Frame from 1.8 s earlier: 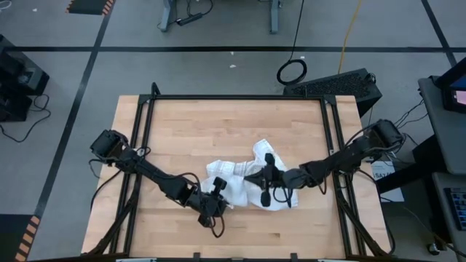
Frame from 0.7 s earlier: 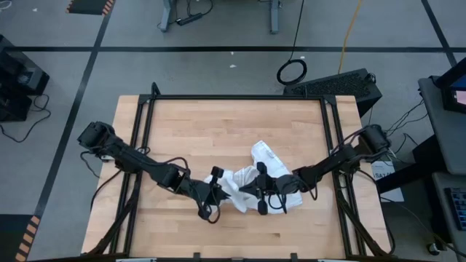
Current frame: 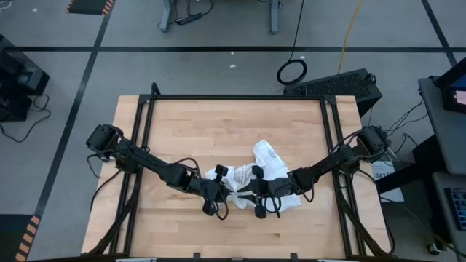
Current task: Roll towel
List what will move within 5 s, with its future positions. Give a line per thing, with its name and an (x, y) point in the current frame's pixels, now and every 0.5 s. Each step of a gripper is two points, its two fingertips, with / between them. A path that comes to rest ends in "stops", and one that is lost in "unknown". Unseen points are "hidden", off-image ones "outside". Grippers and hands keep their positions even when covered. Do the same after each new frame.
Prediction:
white plaid towel: (257, 181) (257, 181) (257, 181) (257, 181) (258, 180) (257, 182) (256, 186) (256, 186) (257, 184) (255, 167) (246, 131)
robot's left gripper: (233, 192)/(233, 192) (234, 193)/(234, 193) (238, 191)/(238, 191) (240, 189)/(240, 189) (239, 189)/(239, 190) (218, 179)/(218, 190) (221, 198)/(221, 208) (218, 197)/(220, 207) (219, 204)/(219, 206) (214, 152)/(214, 152) (195, 78)/(195, 78)
robot's right gripper: (237, 196)/(237, 191) (243, 199)/(243, 187) (242, 197)/(242, 189) (242, 198)/(242, 188) (242, 192)/(242, 191) (246, 201)/(246, 201) (251, 208)/(251, 208) (250, 205)/(250, 205) (250, 205)/(250, 205) (254, 158)/(254, 158) (269, 79)/(270, 79)

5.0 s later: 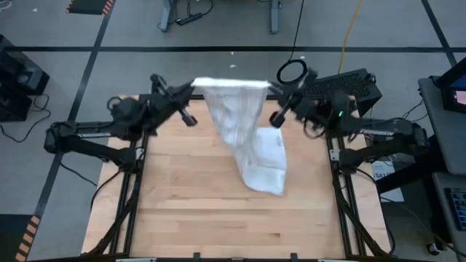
white plaid towel: (246, 131) (234, 136) (231, 158) (233, 160) (237, 165) (242, 171) (244, 172) (246, 170) (248, 161) stops
robot's left gripper: (195, 78)/(195, 78) (192, 115)/(192, 115) (202, 146)/(202, 146) (211, 157)/(211, 158) (218, 187)/(218, 187) (223, 182)/(221, 188) (228, 134)/(231, 141) (228, 140)/(229, 143) (243, 120)/(243, 121) (227, 157)/(228, 167) (228, 174)/(232, 185)
robot's right gripper: (269, 79)/(270, 79) (262, 129)/(262, 129) (250, 151)/(250, 151) (252, 170)/(252, 170) (267, 199)/(267, 199) (285, 206)/(285, 206) (295, 206)/(295, 205) (287, 204)/(287, 204) (263, 211)/(263, 211) (241, 182)/(241, 182) (236, 182)/(236, 182)

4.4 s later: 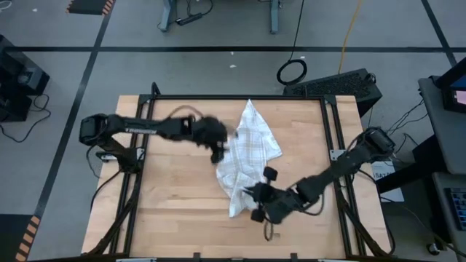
white plaid towel: (247, 160) (246, 160) (245, 159) (245, 160) (245, 161) (245, 162) (242, 166) (241, 167) (239, 168) (231, 164) (225, 158)
robot's left gripper: (227, 144)/(229, 152) (227, 169)/(231, 181) (232, 185)/(233, 190) (220, 195)/(222, 199) (225, 190)/(227, 196) (221, 184)/(221, 185) (226, 183)/(226, 183) (231, 189)/(231, 189) (218, 179)/(218, 179) (197, 151)/(197, 151) (183, 140)/(183, 140)
robot's right gripper: (243, 187)/(243, 187) (236, 182)/(236, 182) (236, 184)/(236, 184) (236, 184)/(236, 184) (236, 188)/(236, 187) (250, 216)/(250, 208) (239, 207)/(241, 194) (241, 182)/(245, 175) (249, 168)/(249, 168) (255, 146)/(255, 146) (237, 126)/(237, 126)

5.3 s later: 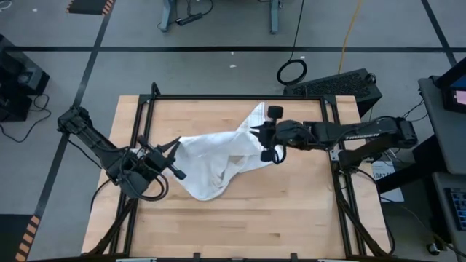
robot's left gripper: (183, 136)/(183, 137) (201, 138)/(201, 139) (197, 123)/(197, 123) (188, 106)/(188, 106) (192, 124)/(192, 124) (190, 125)/(190, 125) (188, 124)/(188, 125) (186, 126)/(186, 126) (181, 126)/(182, 126) stops
robot's right gripper: (252, 130)/(252, 127) (268, 151)/(269, 145) (264, 136)/(265, 131) (268, 137)/(270, 133) (270, 162)/(274, 160) (277, 156)/(285, 156) (277, 158)/(282, 157) (274, 160)/(277, 159) (275, 170)/(279, 170) (278, 169)/(287, 170) (275, 173)/(281, 172)

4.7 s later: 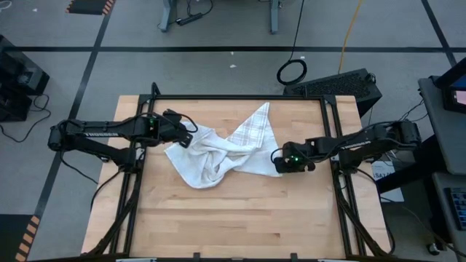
robot's left gripper: (180, 125)/(180, 125) (181, 126)/(181, 126) (181, 126)/(181, 126) (181, 126)/(181, 126) (182, 128)/(183, 129) (178, 121)/(185, 126) (167, 144)/(174, 147) (163, 151)/(169, 153) (162, 148)/(169, 152) (166, 151)/(169, 153) (162, 149)/(162, 150)
robot's right gripper: (278, 172)/(286, 172) (272, 171)/(278, 170) (275, 182)/(277, 181) (274, 184)/(277, 183) (274, 183)/(274, 183) (274, 183)/(274, 183) (274, 186)/(274, 186) (284, 185)/(284, 185) (286, 185)/(286, 185) (286, 185)/(286, 185) (281, 180)/(281, 180)

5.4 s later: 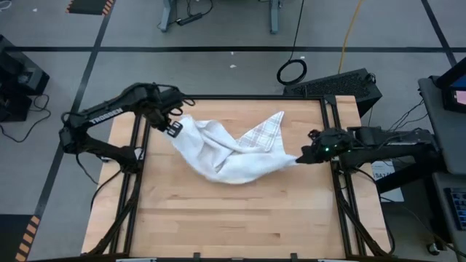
white plaid towel: (233, 151) (241, 156) (246, 159) stops
robot's left gripper: (163, 128)/(164, 129) (191, 142)/(191, 142) (239, 153)/(239, 153) (247, 174)/(248, 174) (244, 167)/(248, 174) (232, 163)/(237, 171) (226, 172)/(228, 182) (226, 174)/(229, 183) (240, 167)/(241, 178) (250, 175)/(250, 181) (254, 176)/(254, 182)
robot's right gripper: (296, 162)/(296, 162) (293, 164)/(293, 164) (280, 168)/(280, 168) (272, 173)/(272, 173) (272, 178)/(272, 178) (261, 177)/(261, 177) (256, 170)/(256, 170) (253, 173)/(253, 173) (254, 176)/(254, 176) stops

